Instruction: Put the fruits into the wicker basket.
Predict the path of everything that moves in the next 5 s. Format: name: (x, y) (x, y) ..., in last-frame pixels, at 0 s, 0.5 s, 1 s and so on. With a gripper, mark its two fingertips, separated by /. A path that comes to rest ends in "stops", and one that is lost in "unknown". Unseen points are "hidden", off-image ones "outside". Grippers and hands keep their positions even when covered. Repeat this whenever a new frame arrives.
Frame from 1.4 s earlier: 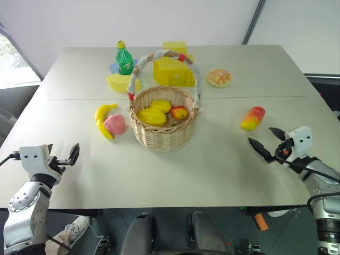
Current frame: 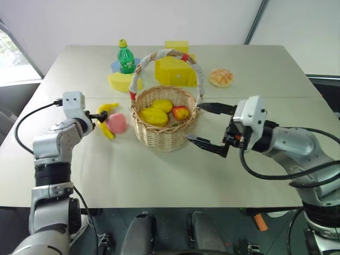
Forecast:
yellow banana: (105, 120) (104, 120) (91, 114) (126, 103) (161, 107) (171, 118) stops
pink peach: (116, 124) (117, 126) (117, 126) (117, 126) (117, 126) (117, 126) (119, 125) (121, 123) (106, 110) (146, 105) (161, 121)
left gripper: (88, 112)/(106, 112) (95, 114)/(108, 120) (90, 110)/(98, 121) (125, 93)/(136, 102) (158, 82)/(172, 100) (125, 92)/(142, 108) (108, 110)/(127, 121) (115, 114)/(129, 123) (102, 100)/(117, 109) (142, 90)/(158, 106) (167, 104)/(181, 126)
right gripper: (197, 105)/(185, 137) (191, 105)/(179, 137) (189, 104)/(176, 136) (199, 100)/(186, 130) (204, 98)/(190, 126) (204, 103)/(189, 129) (188, 113)/(175, 141) (184, 117)/(172, 144) (184, 115)/(172, 144) (197, 111)/(183, 137) (243, 103)/(227, 107)

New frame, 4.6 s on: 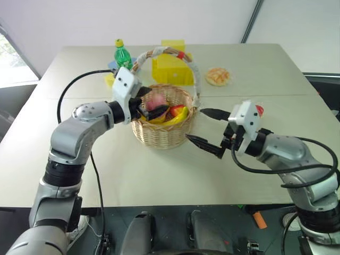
yellow banana: (172, 120) (172, 120) (172, 120) (172, 120) (172, 120) (172, 120) (172, 120) (172, 120) (174, 120) (210, 113) (260, 102)
pink peach: (157, 104) (162, 125) (162, 125) (162, 125) (162, 125) (162, 125) (162, 125) (162, 126) (165, 126) (200, 117) (248, 103)
red and yellow mango: (253, 118) (251, 116) (250, 116) (247, 114) (248, 98) (177, 110) (171, 110) (164, 110) (164, 111) (201, 103) (254, 90)
wicker basket: (164, 110) (164, 110) (164, 110) (164, 110) (164, 110) (164, 110) (164, 110) (164, 110) (165, 109) (202, 99) (256, 88)
yellow starfruit: (152, 116) (152, 116) (152, 116) (152, 116) (152, 116) (152, 116) (150, 115) (148, 115) (150, 115) (187, 106) (239, 91)
yellow lemon: (160, 106) (160, 106) (160, 106) (160, 106) (160, 106) (160, 106) (159, 105) (158, 104) (160, 105) (198, 98) (250, 88)
left gripper: (152, 89)/(169, 106) (171, 108)/(184, 131) (169, 111)/(184, 133) (170, 111)/(185, 133) (145, 106)/(158, 125) (122, 109)/(137, 126) (130, 108)/(145, 125) (138, 106)/(153, 124) (143, 106)/(158, 124) (145, 107)/(160, 125) (146, 105)/(161, 123)
right gripper: (200, 110)/(185, 135) (254, 101)/(237, 100) (258, 107)/(246, 108) (253, 112)/(240, 114) (250, 99)/(241, 106) (186, 105)/(174, 122) (195, 98)/(179, 113) (203, 91)/(185, 103) (204, 87)/(190, 93) (242, 84)/(235, 86) (304, 83)/(291, 85)

